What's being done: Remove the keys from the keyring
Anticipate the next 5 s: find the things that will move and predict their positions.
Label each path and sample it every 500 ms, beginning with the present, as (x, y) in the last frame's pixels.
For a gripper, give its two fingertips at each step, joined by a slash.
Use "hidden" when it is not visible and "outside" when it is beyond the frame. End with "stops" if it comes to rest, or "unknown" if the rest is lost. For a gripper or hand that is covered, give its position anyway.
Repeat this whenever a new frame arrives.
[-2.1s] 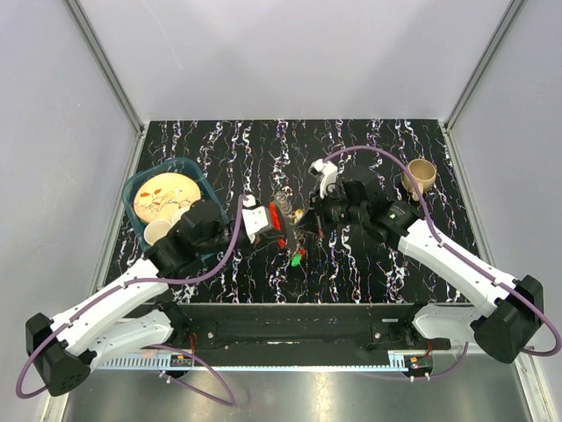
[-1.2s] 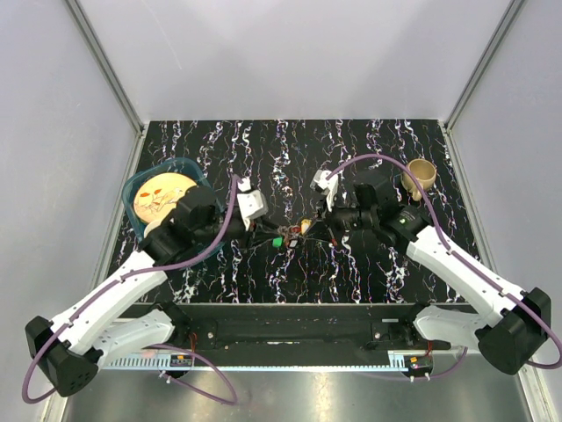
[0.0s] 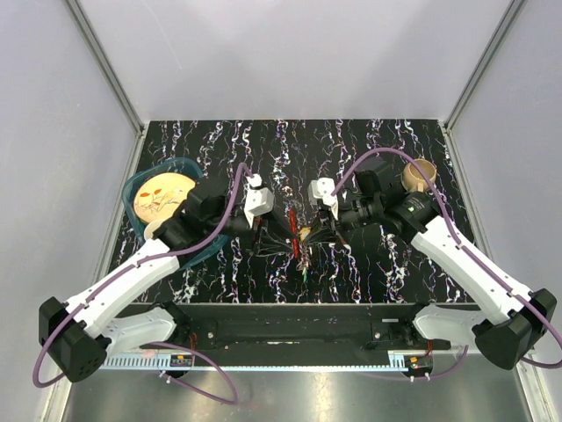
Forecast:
red keyring with yellow and green tagged keys: (298, 240) (298, 241) (297, 240) (296, 238) (297, 235) (299, 235) (299, 234) (298, 232) (296, 230) (297, 229) (291, 228)
robot's left gripper: (295, 237)/(295, 249) (299, 236)/(298, 247) (299, 233)/(299, 245) (298, 226)/(299, 238) (298, 225)/(300, 235) (299, 224)/(301, 233) (302, 232)/(302, 232) (298, 226)/(298, 226) (297, 225)/(297, 225) (299, 225)/(299, 225) (295, 228)/(295, 228)
robot's right gripper: (304, 239)/(304, 239) (304, 243)/(304, 243) (303, 241)/(303, 241) (303, 239)/(303, 239) (302, 238)/(302, 238) (303, 237)/(303, 237) (303, 236)/(303, 236) (308, 231)/(308, 231) (307, 230)/(307, 230) (306, 227)/(306, 227) (303, 229)/(303, 229)

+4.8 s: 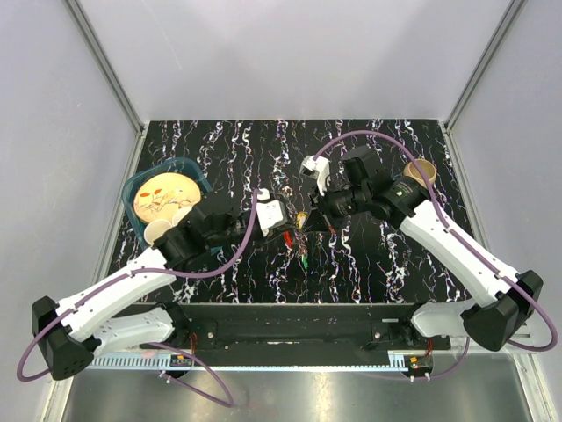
red keyring with yellow and green tagged keys: (292, 228) (291, 228) (289, 229) (301, 231) (302, 235) (301, 227) (303, 229) (300, 235) (301, 232) (308, 234) (298, 235)
robot's left gripper: (296, 227)/(296, 227) (295, 228)/(295, 228) (294, 229)/(294, 229) (288, 231)/(288, 231) (283, 219)/(286, 231) (288, 220)/(291, 235) (297, 221)/(298, 236) (303, 223)/(304, 234) (305, 225)/(306, 233) (305, 229)/(305, 229) (301, 231)/(301, 231)
robot's right gripper: (303, 228)/(303, 228) (304, 229)/(304, 229) (304, 230)/(304, 230) (311, 228)/(311, 228) (314, 230)/(314, 230) (311, 229)/(311, 229) (309, 231)/(309, 231) (308, 235)/(308, 235) (308, 235)/(308, 235) (311, 234)/(311, 234) (311, 239)/(311, 239)

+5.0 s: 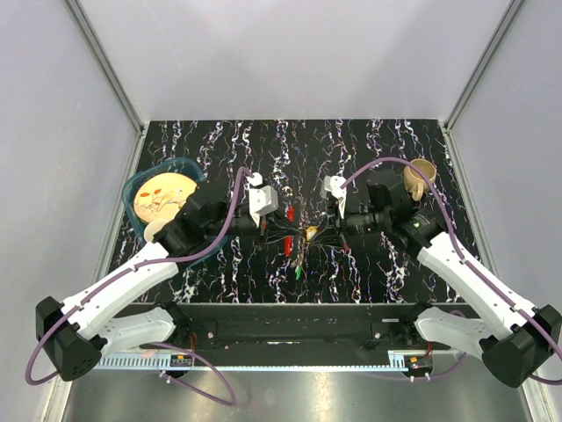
red keyring with yellow and green tagged keys: (297, 236) (301, 233) (300, 232) (300, 232) (300, 232) (295, 229) (294, 222) (295, 229) (295, 235) (288, 234) (290, 236)
robot's left gripper: (301, 231)/(301, 231) (304, 226)/(304, 226) (304, 226)/(304, 226) (301, 224)/(301, 224) (301, 219)/(301, 219) (298, 213)/(298, 213) (295, 212)/(295, 212) (295, 217)/(295, 217) (297, 229)/(297, 229) (290, 227)/(290, 227) (291, 228)/(291, 228)
robot's right gripper: (310, 240)/(310, 240) (311, 242)/(313, 233) (316, 227)/(319, 216) (311, 230)/(313, 221) (306, 228)/(306, 228) (300, 230)/(300, 230) (306, 225)/(308, 221) (304, 218)/(305, 214) (300, 221)/(301, 216) (302, 225)/(302, 221) (297, 230)/(297, 228)

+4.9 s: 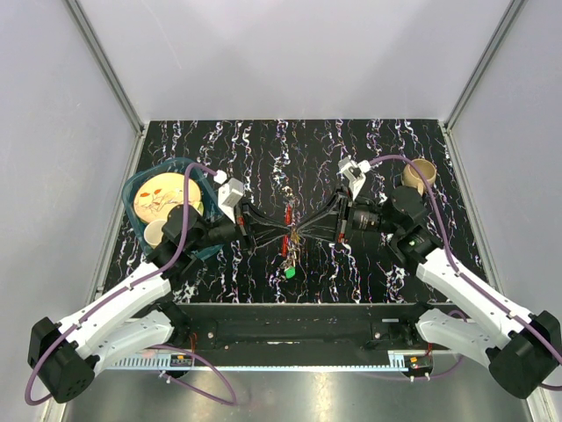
robot's left gripper: (291, 228)/(291, 228) (291, 227)/(291, 227) (291, 229)/(291, 229) (292, 229)/(292, 229) (293, 229)/(294, 235) (286, 221)/(288, 232) (282, 230)/(283, 242) (286, 230)/(287, 242) (292, 227)/(292, 237) stops

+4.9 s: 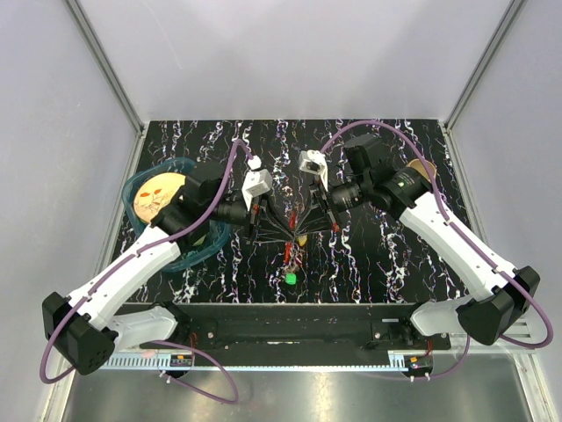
red keyring with yellow and green tagged keys: (293, 244) (292, 244) (291, 231) (290, 225) (288, 219) (287, 215) (283, 214) (276, 216) (277, 221) (277, 226) (276, 230)
robot's left gripper: (294, 235)/(294, 238) (296, 235)/(296, 235) (292, 225)/(292, 225) (290, 213)/(290, 213) (286, 206)/(286, 206) (284, 203)/(284, 203) (283, 202)/(283, 202) (280, 204)/(280, 204) (274, 210)/(274, 210) (275, 216)/(275, 216) (276, 216)/(276, 216)
robot's right gripper: (294, 233)/(294, 233) (295, 235)/(295, 232) (315, 216)/(323, 201) (300, 225)/(305, 207) (294, 218)/(296, 207) (295, 215)/(295, 215) (288, 220)/(288, 220) (288, 213)/(292, 207) (290, 208)/(294, 201) (280, 214)/(281, 211) (279, 215)/(279, 214)

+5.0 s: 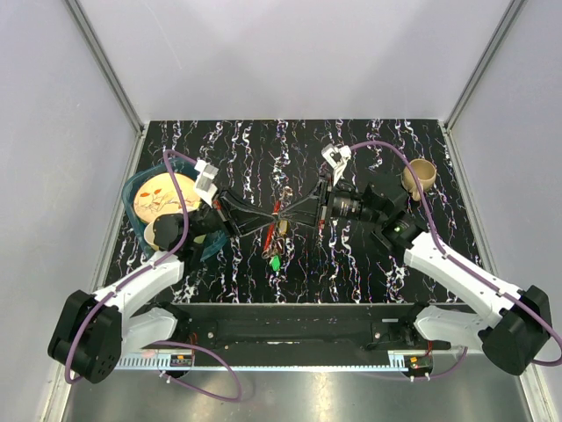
red keyring with yellow and green tagged keys: (276, 230) (270, 229) (280, 225) (281, 230) (282, 240) (280, 236) (284, 238) (286, 243) (291, 233) (289, 226) (287, 223)
robot's left gripper: (276, 216)/(276, 216) (276, 216)/(276, 216) (275, 219)/(274, 224) (271, 213)/(272, 223) (274, 221)/(275, 230) (281, 229)/(280, 237) (284, 233)/(283, 239) (285, 235)/(285, 235) (287, 226)/(287, 226) (287, 212)/(287, 212) (286, 211)/(286, 211)
robot's right gripper: (279, 215)/(279, 214) (278, 214)/(278, 214) (282, 219)/(282, 219) (282, 218)/(282, 218) (286, 228)/(286, 228) (284, 230)/(284, 230) (283, 229)/(283, 229) (283, 231)/(283, 231) (291, 213)/(299, 202) (306, 221)/(317, 205) (292, 224)/(300, 204)

